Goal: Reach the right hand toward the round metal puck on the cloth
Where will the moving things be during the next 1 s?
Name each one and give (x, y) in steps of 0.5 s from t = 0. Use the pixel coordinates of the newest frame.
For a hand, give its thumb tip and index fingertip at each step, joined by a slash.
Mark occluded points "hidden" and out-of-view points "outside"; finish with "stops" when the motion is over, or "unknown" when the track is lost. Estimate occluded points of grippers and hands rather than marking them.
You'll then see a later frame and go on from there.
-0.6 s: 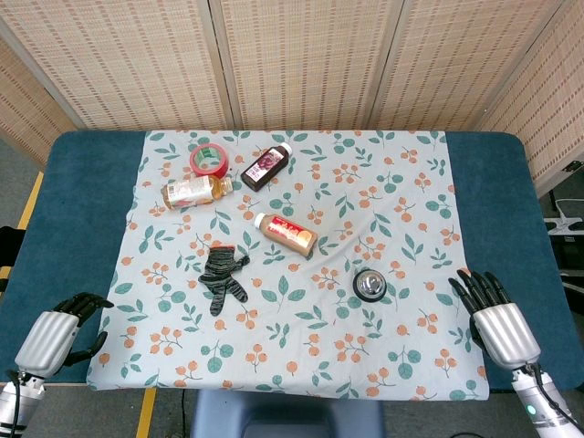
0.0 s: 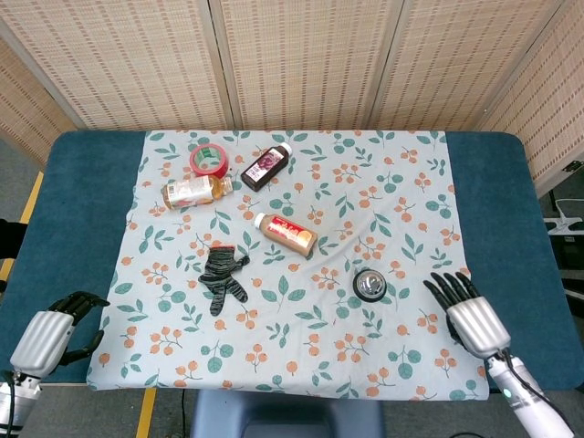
right robot hand: (450, 316)/(424, 282) (398, 300)/(372, 272) (383, 295)/(357, 269)

